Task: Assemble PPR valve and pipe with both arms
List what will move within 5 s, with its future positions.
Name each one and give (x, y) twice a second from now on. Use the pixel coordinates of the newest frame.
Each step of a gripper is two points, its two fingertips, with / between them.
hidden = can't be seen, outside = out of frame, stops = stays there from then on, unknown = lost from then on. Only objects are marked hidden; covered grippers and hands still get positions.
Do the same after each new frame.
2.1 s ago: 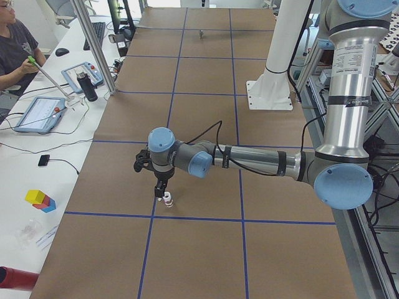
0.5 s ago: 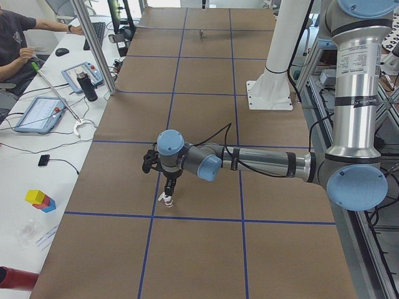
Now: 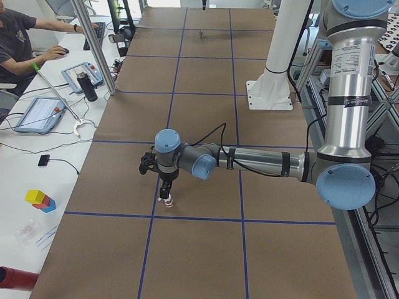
white PPR valve: (167, 199) (167, 199) (167, 199) (167, 199) (167, 199) (167, 199) (167, 199) (167, 199) (167, 199) (169, 191) (177, 155)
robot's left gripper: (166, 197)/(173, 179) (166, 201)/(172, 184) (167, 204)/(173, 187) (170, 200)/(175, 186) (170, 201)/(175, 187) (169, 202)/(174, 187) (169, 204)/(174, 189) (165, 203)/(170, 188) (165, 203)/(169, 190) (165, 200)/(167, 193) (158, 176)/(160, 169)

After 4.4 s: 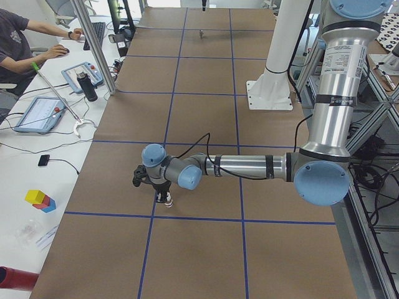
white PPR valve: (167, 199) (175, 164) (183, 128) (190, 99) (192, 92) (194, 87) stops
robot's left gripper: (165, 200)/(167, 193) (159, 186)/(161, 179) (172, 134)/(172, 128) (193, 94)/(192, 90) (195, 84)/(194, 80) (195, 85)/(194, 82) (196, 86)/(195, 83) (196, 86)/(195, 83) (197, 86)/(194, 76) (197, 91)/(195, 80) (197, 98)/(197, 87)
robot's right gripper: (204, 11)/(204, 7) (204, 11)/(205, 7) (204, 11)/(205, 7) (204, 11)/(205, 7) (204, 12)/(205, 7) (205, 12)/(205, 8) (205, 12)/(205, 8) (205, 12)/(205, 8) (205, 13)/(206, 9) (206, 19)/(206, 14) (202, 28)/(202, 22)

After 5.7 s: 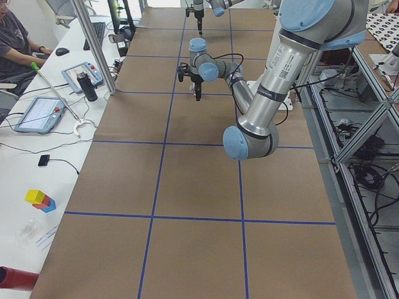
small metal pipe fitting: (201, 34) (201, 34) (200, 34) (195, 39) (189, 46) (186, 53) (189, 63) (191, 68) hidden hidden hidden
robot's left gripper: (198, 101)/(198, 89) (198, 101)/(198, 89) (199, 101)/(198, 90) (198, 102)/(198, 90) (196, 114)/(198, 102) (188, 136)/(192, 123) (185, 143)/(190, 130) stops
robot's right gripper: (201, 34)/(201, 29) (201, 35)/(201, 30) (200, 34)/(200, 32) (196, 33)/(196, 31) (185, 38)/(186, 36) (184, 55)/(186, 53) (187, 66)/(190, 64) (190, 71)/(193, 69) (192, 75)/(194, 73) stops

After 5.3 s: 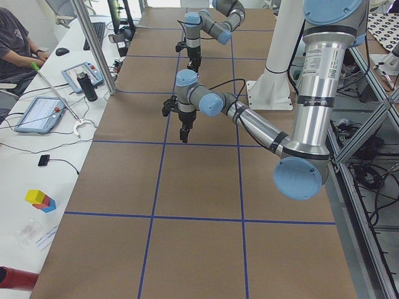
robot's left gripper: (185, 142)/(190, 129) (185, 142)/(190, 129) (185, 142)/(190, 129) (185, 142)/(190, 129) (185, 142)/(190, 128) (185, 142)/(190, 129) (185, 142)/(190, 129) (185, 142)/(190, 128) (184, 142)/(189, 128) (177, 153)/(185, 138) (179, 169)/(188, 153)
robot's right gripper: (194, 77)/(196, 75) (194, 78)/(196, 76) (193, 79)/(195, 77) (194, 79)/(196, 77) (194, 80)/(196, 77) (193, 80)/(196, 77) (193, 80)/(196, 76) (190, 75)/(197, 70) (194, 58)/(199, 53) (195, 38)/(197, 33) (195, 19)/(196, 15)

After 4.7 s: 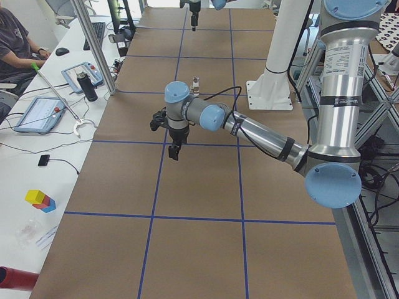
robot's left gripper: (176, 158)/(184, 143) (181, 173)/(190, 156) (179, 198)/(188, 178) (178, 207)/(186, 186) (175, 200)/(181, 179) (175, 201)/(181, 179) (176, 204)/(182, 183) (176, 204)/(182, 183) (173, 201)/(180, 181) stops
robot's right gripper: (194, 32)/(196, 27) (196, 15)/(197, 11) (198, 8)/(198, 4) stops

